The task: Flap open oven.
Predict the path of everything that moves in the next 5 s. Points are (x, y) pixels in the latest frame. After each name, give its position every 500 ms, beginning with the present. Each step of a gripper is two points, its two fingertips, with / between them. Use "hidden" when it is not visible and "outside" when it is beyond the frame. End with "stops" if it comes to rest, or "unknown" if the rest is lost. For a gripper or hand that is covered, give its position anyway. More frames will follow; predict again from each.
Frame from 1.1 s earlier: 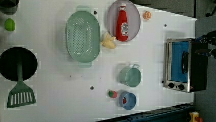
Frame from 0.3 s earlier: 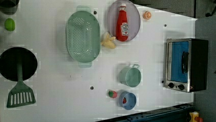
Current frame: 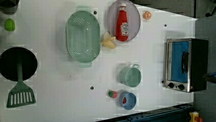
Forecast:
blue toaster oven door with black handle: (179, 62) (179, 62) (179, 62) (179, 62) (179, 62) (179, 62) (179, 62) (177, 62) (172, 62) (166, 61) (163, 61)
black two-finger robot gripper: (205, 79)/(203, 76) (197, 77)/(196, 74) (200, 70)/(198, 67) (195, 69)/(194, 67) (190, 67)/(189, 65) (187, 64)/(186, 63) (186, 63)/(185, 62) (181, 63)/(180, 62) (170, 63)/(169, 62) (160, 64)/(159, 62) (156, 62)/(155, 60)

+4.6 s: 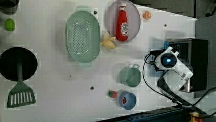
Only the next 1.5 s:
black two-finger robot gripper: (157, 64)/(156, 62) (155, 61)/(154, 59) (155, 58)/(154, 56) (183, 55)/(182, 52)

